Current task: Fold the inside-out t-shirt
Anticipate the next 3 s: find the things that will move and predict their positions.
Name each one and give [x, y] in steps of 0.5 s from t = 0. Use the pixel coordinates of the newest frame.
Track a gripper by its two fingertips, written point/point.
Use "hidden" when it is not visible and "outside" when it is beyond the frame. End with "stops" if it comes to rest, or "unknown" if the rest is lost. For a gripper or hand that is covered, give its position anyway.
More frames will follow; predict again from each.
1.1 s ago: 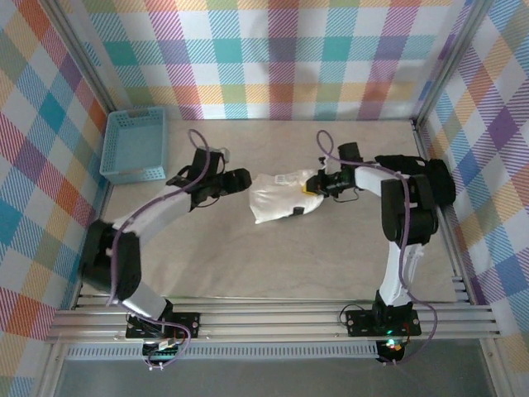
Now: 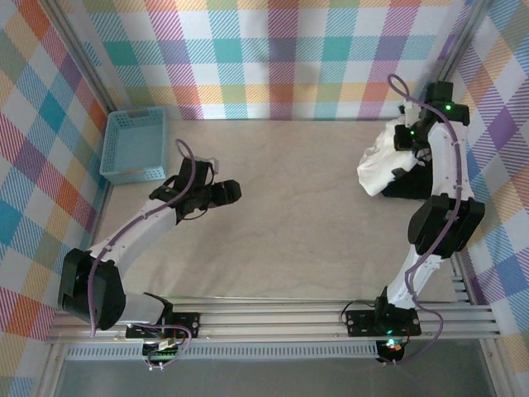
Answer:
white folded t-shirt: [392, 156] [404, 175] [412, 175] stops
robot's left gripper: [218, 195]/[236, 191] [222, 197]/[240, 193] [215, 196]/[235, 192] [167, 203]/[197, 194] [155, 206]/[185, 199] [164, 201]/[192, 197] [167, 198]/[195, 195]
robot's right gripper: [399, 145]/[402, 145] [422, 166]/[435, 165] [424, 149]/[453, 151] [351, 191]/[380, 192] [343, 198]/[370, 198] [346, 195]/[373, 194] [346, 193]/[373, 192]

